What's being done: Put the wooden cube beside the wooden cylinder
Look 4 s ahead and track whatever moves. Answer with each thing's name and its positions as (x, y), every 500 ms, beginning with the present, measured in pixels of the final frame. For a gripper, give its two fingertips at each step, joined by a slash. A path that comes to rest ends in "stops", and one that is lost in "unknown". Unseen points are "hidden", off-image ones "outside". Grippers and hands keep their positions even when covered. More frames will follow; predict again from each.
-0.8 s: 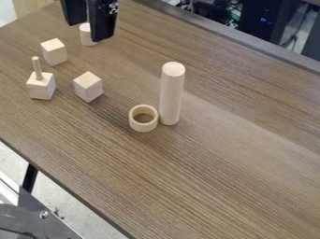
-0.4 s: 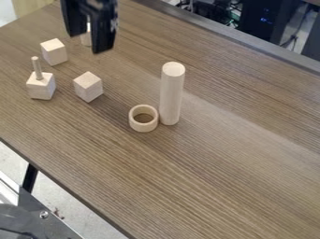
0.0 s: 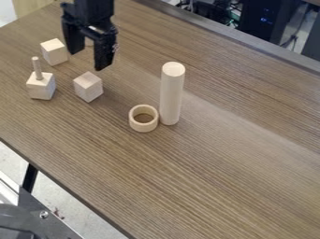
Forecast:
wooden cube: (88, 87) (88, 87) (88, 87) (88, 87) (90, 86) (100, 57) (111, 40) (119, 44) (128, 48)
black robot gripper: (78, 51)/(102, 67) (71, 68)/(96, 84) (68, 79)/(92, 95) (71, 85)/(95, 99) (79, 89)/(98, 97) (91, 61)/(110, 68) (101, 45)/(120, 52) (109, 48)/(128, 56) (116, 51)/(137, 60)

